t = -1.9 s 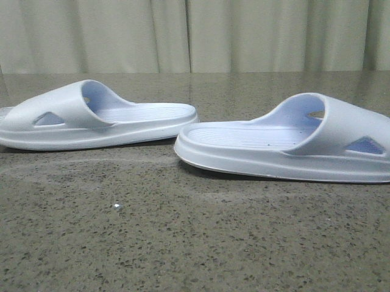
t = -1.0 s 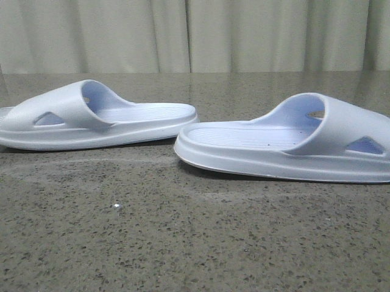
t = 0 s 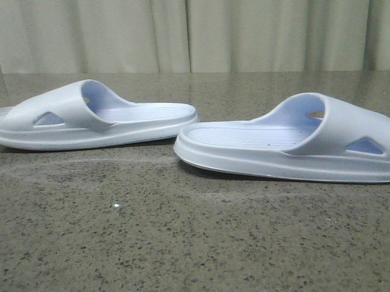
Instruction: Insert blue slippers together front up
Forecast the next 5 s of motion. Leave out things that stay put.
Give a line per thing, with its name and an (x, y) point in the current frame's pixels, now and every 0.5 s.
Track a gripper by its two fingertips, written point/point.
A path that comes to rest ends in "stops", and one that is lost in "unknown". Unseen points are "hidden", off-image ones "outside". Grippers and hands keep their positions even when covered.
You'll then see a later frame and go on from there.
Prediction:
pale blue slipper: (96, 120) (96, 120) (96, 120) (96, 120) (96, 120) (96, 120) (96, 120) (97, 120) (102, 119) (104, 115) (101, 95)
left gripper: outside outside outside outside outside outside outside outside (34, 101)/(5, 139) (22, 106)/(12, 131) (14, 67)/(5, 91)

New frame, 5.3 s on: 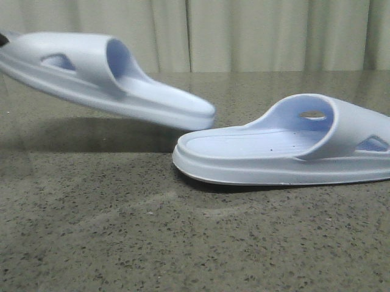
pale blue slipper: (99, 83) hidden hidden (135, 0) (136, 0) (136, 0) (136, 0) hidden hidden (131, 0) (138, 0)
pale blue slipper: (297, 147) (297, 147) (297, 147) (297, 147) (297, 147) (294, 147) (288, 143) (311, 73) hidden hidden hidden
right gripper: outside outside outside outside outside (381, 116)/(389, 164) (386, 126)/(389, 163) outside outside outside outside

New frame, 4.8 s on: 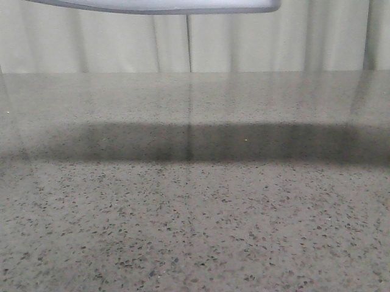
pale blue slipper: (137, 0) (140, 0) (142, 2) (136, 9) (129, 8) (121, 10) (126, 11) (142, 2) (177, 0) (176, 0) (142, 61)
pale blue slipper: hidden hidden hidden (268, 0) (253, 0) (231, 0) (235, 0) hidden hidden hidden (271, 38)

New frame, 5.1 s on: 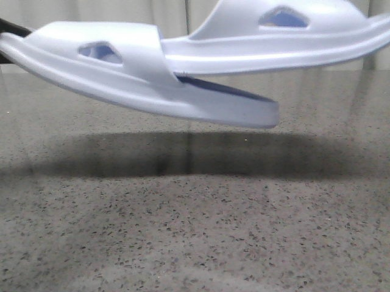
pale blue slipper: (133, 79) (138, 99) (143, 118) (147, 133) (148, 139) stops
pale blue slipper: (271, 38) (270, 64) (269, 90) (263, 100) (260, 102) stops
left gripper: (34, 35)/(24, 61) (45, 54)/(31, 87) (56, 74)/(39, 113) (57, 80)/(31, 126) outside outside outside outside outside outside outside

